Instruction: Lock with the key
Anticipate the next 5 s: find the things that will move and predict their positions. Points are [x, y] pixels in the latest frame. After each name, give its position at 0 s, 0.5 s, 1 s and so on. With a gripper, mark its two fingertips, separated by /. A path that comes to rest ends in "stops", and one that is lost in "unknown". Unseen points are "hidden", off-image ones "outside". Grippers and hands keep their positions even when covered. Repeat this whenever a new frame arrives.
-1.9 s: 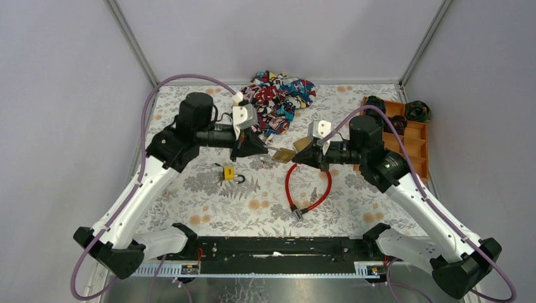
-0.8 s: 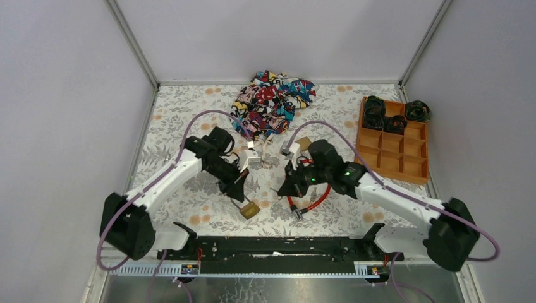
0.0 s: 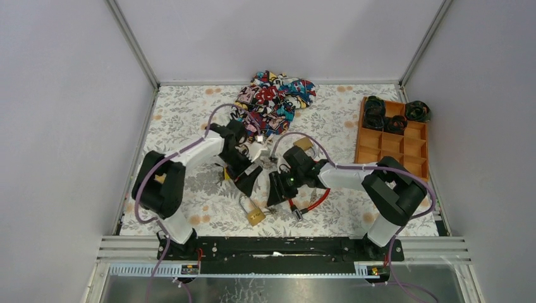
large brass padlock: [162, 177] [162, 177] [163, 176] [164, 176] [165, 176] [178, 175] [213, 172] [238, 161] [241, 164] [245, 165] [248, 161]
robot's left gripper: [242, 182]/[251, 195] [158, 155]/[172, 171] [139, 172]/[162, 163] [148, 183]/[169, 172] [151, 180]/[170, 172] [158, 179]/[174, 173] [198, 155]/[210, 165] [240, 148]/[243, 167] [248, 156]/[250, 175] [248, 155]/[251, 174] [248, 147]/[251, 173]
robot's right gripper: [268, 205]/[274, 204] [265, 189]/[282, 181] [262, 181]/[281, 174] [267, 182]/[288, 175] [270, 181]/[291, 172] [270, 176]/[291, 167] [255, 162]/[275, 155] [257, 167]/[268, 154] [262, 180]/[267, 165] [262, 175]/[262, 175] [266, 157]/[266, 157]

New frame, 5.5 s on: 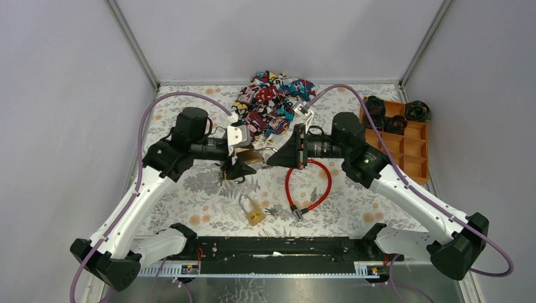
large brass padlock: [252, 157] [253, 150] [254, 143] [262, 141] [266, 138] [268, 131] [269, 124] [274, 116] [273, 115] [273, 121] [275, 133]
robot's left gripper: [255, 148]/[257, 172] [254, 138]/[255, 152] [259, 142]/[259, 147] [269, 146]/[268, 151] [274, 140]/[273, 145] [274, 136]/[274, 141] [278, 128]/[278, 133] [286, 122]/[285, 126] [287, 106]/[287, 111] [278, 132]/[278, 137] [281, 136]/[281, 141]
robot's right gripper: [267, 161]/[267, 161] [269, 149]/[269, 149] [271, 146]/[271, 145] [281, 144]/[281, 144] [283, 141]/[283, 140] [281, 131]/[281, 130] [283, 120]/[283, 120] [287, 116]/[287, 115] [287, 105]/[287, 104] [275, 124]/[275, 124] [283, 131]/[284, 130]

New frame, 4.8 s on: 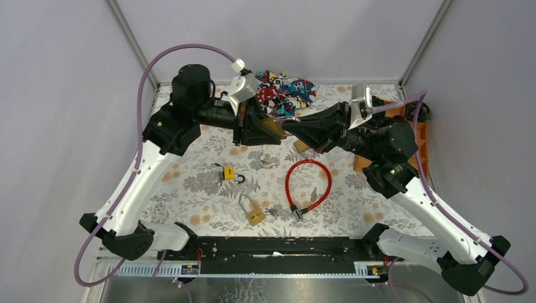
large brass padlock: [276, 127] [274, 140] [272, 149] [266, 143] [265, 145] [270, 153] [271, 156] hidden hidden [271, 139] [274, 147]
robot's left gripper: [281, 132]/[281, 138] [277, 145]/[277, 151] [268, 155]/[269, 161] [261, 151]/[262, 157] [260, 150]/[262, 155] [270, 159]/[271, 165] [279, 156]/[280, 161] [270, 134]/[272, 139] [272, 123]/[275, 129] [274, 129]/[276, 134] [274, 134]/[280, 159]
robot's right gripper: [279, 126]/[279, 126] [283, 141]/[283, 141] [276, 154]/[277, 153] [267, 150]/[267, 149] [259, 149]/[259, 148] [271, 157]/[271, 156] [277, 167]/[283, 150] [297, 129]/[312, 127] [275, 124]/[282, 137] [278, 136]/[278, 136] [282, 138]/[283, 139]

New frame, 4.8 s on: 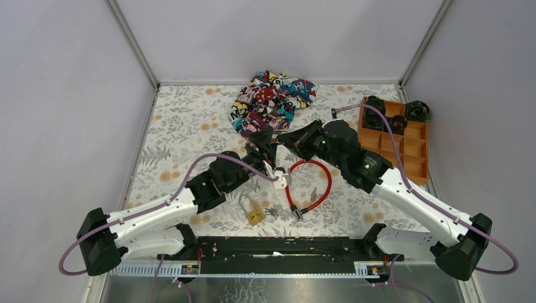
large brass padlock: [272, 141] [278, 156] [267, 153] [262, 143] [260, 140] [261, 146] [259, 156] [259, 159] [262, 162] [271, 167] [277, 171]
robot's left gripper: [273, 129]/[277, 144] [269, 152]/[276, 181] [248, 146]/[262, 168] [252, 136]/[259, 153] [258, 138]/[261, 147] [261, 142]/[262, 146] [258, 158]/[258, 161] [256, 164]/[256, 167] [259, 163]/[259, 166] [266, 169]/[266, 173] [276, 172]/[275, 177]
robot's right gripper: [279, 137]/[279, 138] [288, 152]/[288, 152] [276, 140]/[277, 140] [272, 123]/[272, 124] [272, 121]/[272, 121] [275, 122]/[286, 127] [296, 167]/[309, 144] [283, 163]/[290, 138] [280, 158]/[281, 151] [286, 176]/[288, 158] [301, 175]/[302, 164]

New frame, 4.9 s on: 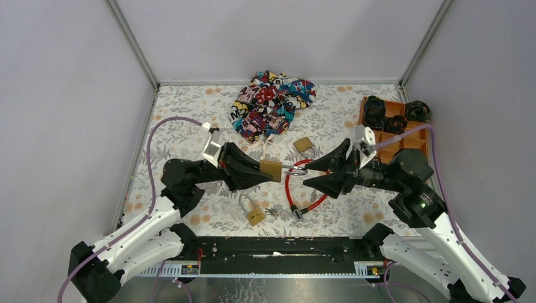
large brass padlock: [276, 171] [279, 170] [281, 169] [285, 162] [289, 154] [299, 146] [306, 145] [312, 146] [311, 145] [307, 145] [302, 145]
robot's left gripper: [273, 169]/[272, 174] [277, 168]/[276, 173] [279, 168]/[278, 173] [282, 163]/[281, 169] [286, 158]/[285, 163] [295, 147]/[295, 152] [303, 141]/[303, 146] [312, 147]/[311, 153] [311, 145]/[311, 152] [315, 145]/[313, 151] [303, 144]/[303, 149]
robot's right gripper: [302, 180]/[303, 165] [300, 171]/[301, 167] [301, 169]/[301, 169] [303, 159]/[303, 159] [307, 150]/[307, 150] [316, 140]/[316, 140] [324, 139]/[324, 139] [332, 136]/[332, 136] [327, 137]/[327, 136] [328, 139]/[328, 139] [316, 142]/[316, 142]

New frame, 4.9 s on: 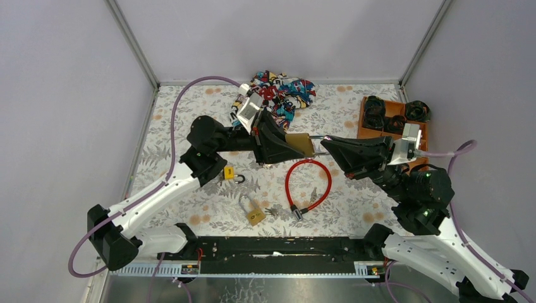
large brass padlock: [304, 145] [295, 147] [291, 137] [289, 124] [290, 120] [289, 120] [289, 133] [290, 137] [292, 144] [294, 160] [293, 169]
robot's left gripper: [305, 144]/[304, 149] [292, 147]/[292, 151] [291, 138]/[291, 143] [298, 124]/[298, 129] [299, 121]/[301, 126] [299, 123]/[301, 127] [296, 136]/[298, 141] [301, 146]/[304, 150] [302, 141]/[305, 146] [305, 159]/[306, 165] [303, 170]/[303, 176]
robot's right gripper: [317, 140]/[317, 140] [306, 151]/[306, 151] [301, 141]/[301, 141] [299, 120]/[299, 120] [297, 118]/[297, 118] [295, 118]/[295, 118] [292, 134]/[293, 134] [298, 144]/[299, 144] [301, 140]/[301, 140] [301, 167]/[306, 160] [317, 197]/[325, 165]

